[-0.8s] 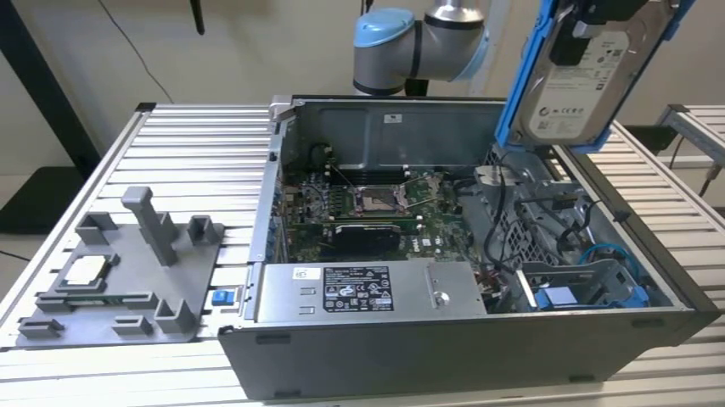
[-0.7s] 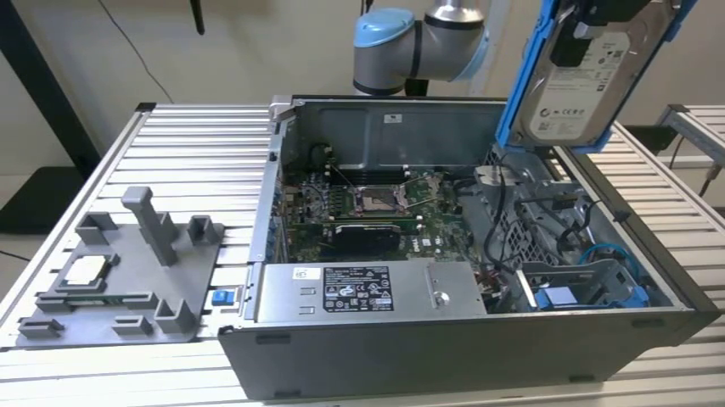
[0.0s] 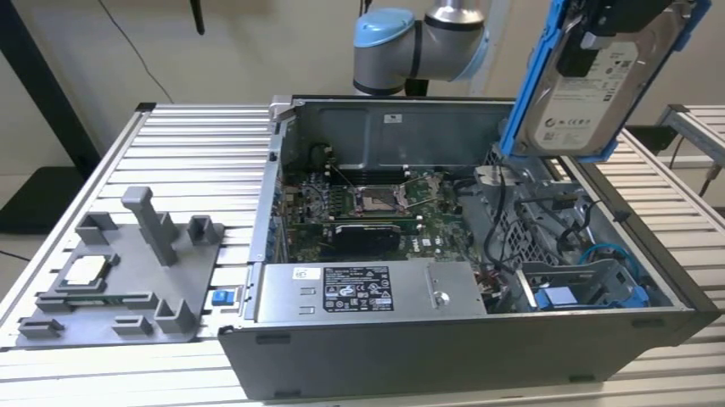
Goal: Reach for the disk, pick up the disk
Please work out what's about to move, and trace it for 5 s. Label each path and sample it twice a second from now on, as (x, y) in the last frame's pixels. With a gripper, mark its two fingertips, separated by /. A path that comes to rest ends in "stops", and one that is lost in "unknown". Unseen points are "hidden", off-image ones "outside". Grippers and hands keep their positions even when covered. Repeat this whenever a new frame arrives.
hard disk in blue caddy: (594, 76) (601, 84) (608, 95) (615, 110) (621, 125) (624, 140) (627, 154) (631, 170) (634, 188) (637, 196) (637, 201)
gripper: (568, 71)/(568, 71) (574, 80)/(574, 80) (582, 93)/(582, 93) (591, 108)/(591, 108) (598, 125)/(598, 125) (598, 140)/(598, 140) (601, 154)/(601, 154) (606, 171)/(606, 171) (612, 189)/(612, 189) (614, 196)/(614, 196) (614, 197)/(614, 197)

